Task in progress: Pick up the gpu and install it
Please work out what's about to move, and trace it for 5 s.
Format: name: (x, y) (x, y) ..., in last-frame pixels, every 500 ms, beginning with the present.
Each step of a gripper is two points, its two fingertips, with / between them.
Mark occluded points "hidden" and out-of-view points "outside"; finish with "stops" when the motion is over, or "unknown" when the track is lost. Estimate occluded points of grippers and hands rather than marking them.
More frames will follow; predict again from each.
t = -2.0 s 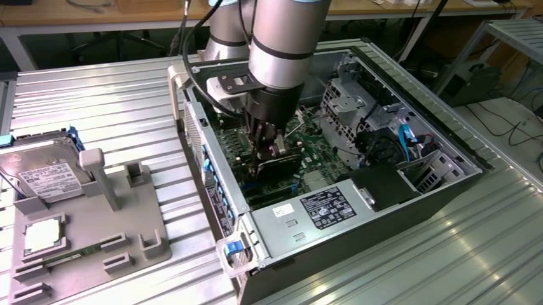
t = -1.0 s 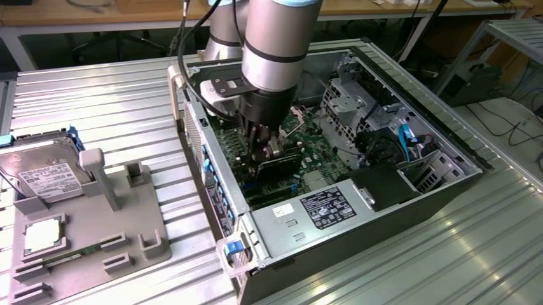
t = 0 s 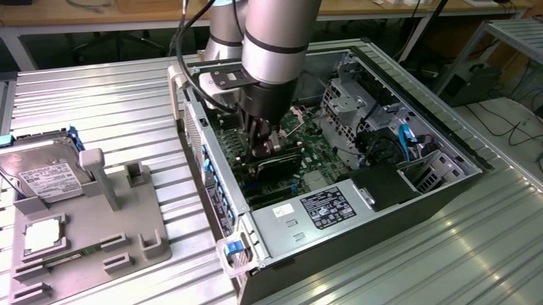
gripper: (253, 157)/(253, 157) (254, 152)/(254, 152) (252, 151)/(253, 151) (250, 151)/(250, 152) (246, 152)/(246, 152) (238, 154)/(239, 154) (237, 155)/(237, 155) (240, 155)/(241, 155) (241, 155)/(241, 155) (239, 154)/(240, 155) (235, 155)/(236, 155)

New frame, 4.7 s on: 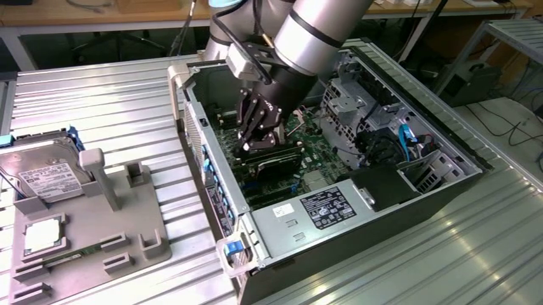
gripper: (238, 154)/(238, 155) (235, 156)/(235, 156) (234, 156)/(234, 156) (232, 157)/(232, 157) (230, 158)/(230, 159) (228, 160)/(228, 160) (228, 160)/(228, 160) (228, 160)/(228, 160) (228, 160)/(228, 161) (227, 163)/(227, 163) (227, 165)/(227, 165)

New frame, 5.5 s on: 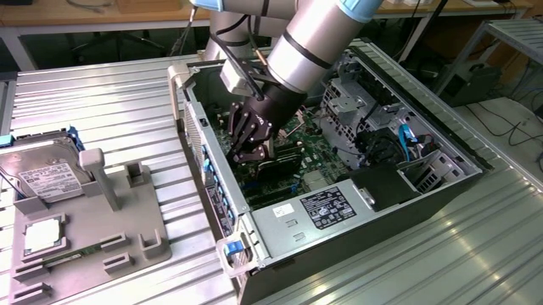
gripper: (227, 165)/(227, 166) (227, 167)/(227, 167) (227, 170)/(227, 170) (227, 171)/(227, 171) (232, 169)/(232, 169) (237, 166)/(237, 166) (240, 164)/(241, 164) (247, 161)/(247, 162) (250, 161)/(250, 161) stops

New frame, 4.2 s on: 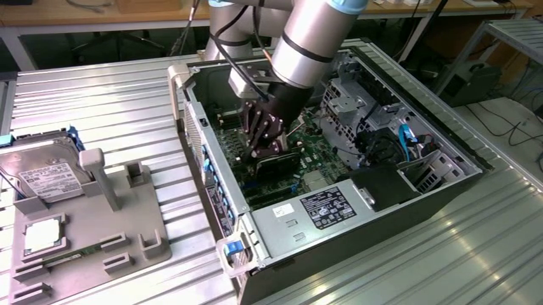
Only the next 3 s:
gripper: (251, 160)/(251, 161) (251, 159)/(252, 159) (252, 159)/(252, 159) (252, 159)/(252, 159) (252, 156)/(252, 156) (253, 149)/(253, 149) (253, 148)/(253, 149)

